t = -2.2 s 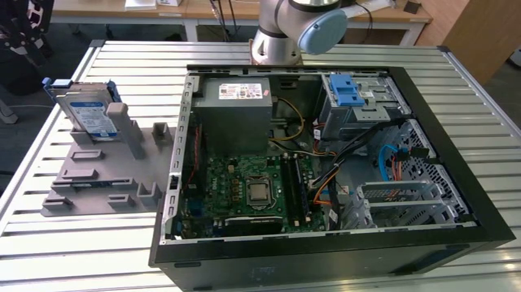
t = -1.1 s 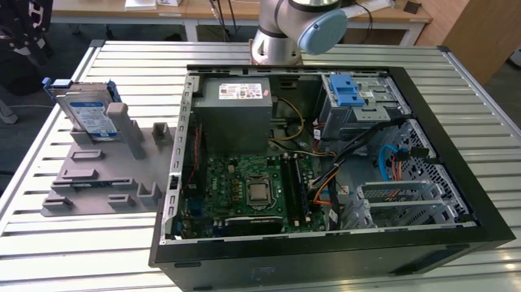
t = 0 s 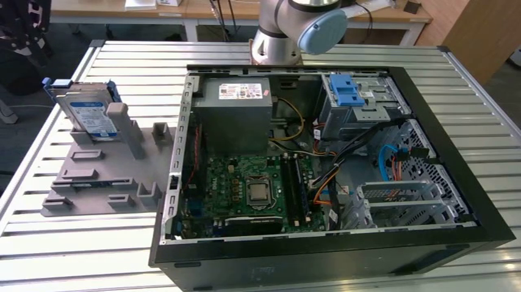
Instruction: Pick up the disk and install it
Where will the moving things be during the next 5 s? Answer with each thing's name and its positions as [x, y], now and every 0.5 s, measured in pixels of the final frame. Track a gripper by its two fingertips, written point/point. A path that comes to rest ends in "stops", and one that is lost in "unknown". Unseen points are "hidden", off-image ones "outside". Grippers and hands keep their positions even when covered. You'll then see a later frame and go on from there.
gripper: [43, 67]/[43, 67] [43, 67]/[43, 67] [43, 67]/[43, 68] [43, 68]/[43, 68] [44, 68]/[43, 68] [45, 68]/[45, 68] [49, 70]/[49, 70] [55, 70]/[48, 77] [59, 69]/[47, 83] [61, 69]/[49, 88] [63, 71]/[50, 90]

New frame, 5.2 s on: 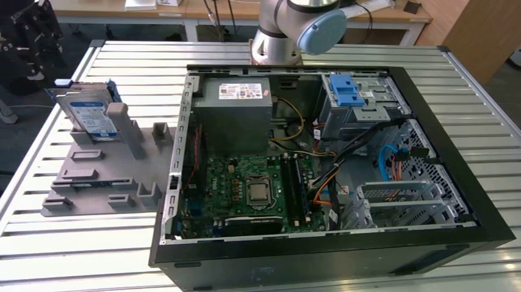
gripper: [63, 72]/[51, 90] [65, 73]/[53, 91] [66, 74]/[54, 93] [67, 76]/[55, 94] [68, 77]/[57, 96] [69, 79]/[58, 97] [70, 81]/[60, 99] [72, 83]/[61, 101] [72, 85]/[62, 103] stops

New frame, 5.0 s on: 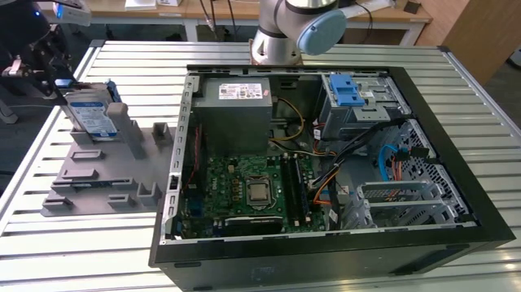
gripper: [72, 89]/[63, 107] [74, 90]/[64, 108] [75, 91]/[65, 109] [76, 93]/[67, 111] [76, 95]/[68, 112] [76, 97]/[69, 111] stops

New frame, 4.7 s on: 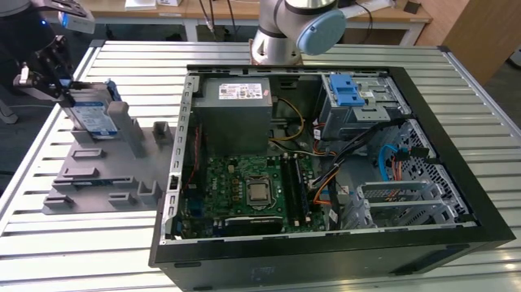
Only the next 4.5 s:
gripper: [75, 98]/[70, 108] [75, 99]/[70, 109] [75, 97]/[69, 110] [75, 97]/[69, 109] [74, 97]/[69, 107] [73, 96]/[68, 106] [72, 94]/[67, 104] [71, 93]/[66, 103] stops

